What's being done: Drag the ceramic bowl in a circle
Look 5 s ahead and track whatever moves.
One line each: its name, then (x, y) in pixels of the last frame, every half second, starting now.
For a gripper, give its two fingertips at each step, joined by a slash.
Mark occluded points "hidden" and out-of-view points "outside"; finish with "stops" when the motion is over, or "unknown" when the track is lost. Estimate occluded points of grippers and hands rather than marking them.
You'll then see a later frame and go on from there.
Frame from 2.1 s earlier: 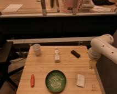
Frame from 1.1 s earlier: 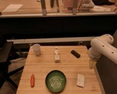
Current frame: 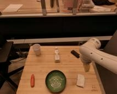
robot's right gripper: (85, 71)/(79, 58) (85, 73)/(77, 60) (83, 74)/(74, 62) (81, 74)/(71, 63) (80, 74)/(69, 63) (79, 73)/(68, 64) (79, 73)/(67, 64) (78, 72)/(67, 64) (78, 72)/(66, 65) (78, 72)/(66, 66) (78, 71)/(66, 66)

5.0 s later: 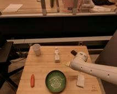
robot's right gripper: (78, 71)/(66, 66) (78, 71)/(65, 67) (78, 71)/(65, 68) (78, 71)/(65, 69) (78, 72)/(65, 71) (78, 72)/(65, 72) (77, 71)/(65, 73) (76, 71)/(64, 74) (75, 71)/(64, 74) (74, 71)/(63, 75) (73, 70)/(62, 75)

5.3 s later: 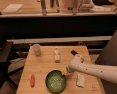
green ceramic bowl: (56, 81) (57, 80) (58, 78) (58, 77) (55, 77) (52, 77) (50, 77) (47, 77) (47, 75) (47, 75) (48, 75)
robot's right gripper: (73, 70)/(62, 75) (72, 70)/(62, 76) (69, 71)/(63, 75) (66, 72)/(64, 73) (62, 73)/(61, 73) (59, 73)/(58, 73) (56, 73)/(55, 73) (54, 72)/(54, 72) (54, 71)/(53, 71) (54, 70)/(53, 71) (55, 70)/(54, 70)

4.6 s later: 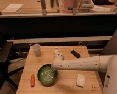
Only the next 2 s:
green ceramic bowl: (48, 75) (48, 74) (49, 74) (50, 74) (51, 74)
robot's right gripper: (55, 70)/(54, 71) (55, 70)/(55, 70) (56, 70)/(56, 70) (57, 70)/(56, 70) (57, 70)/(57, 70)

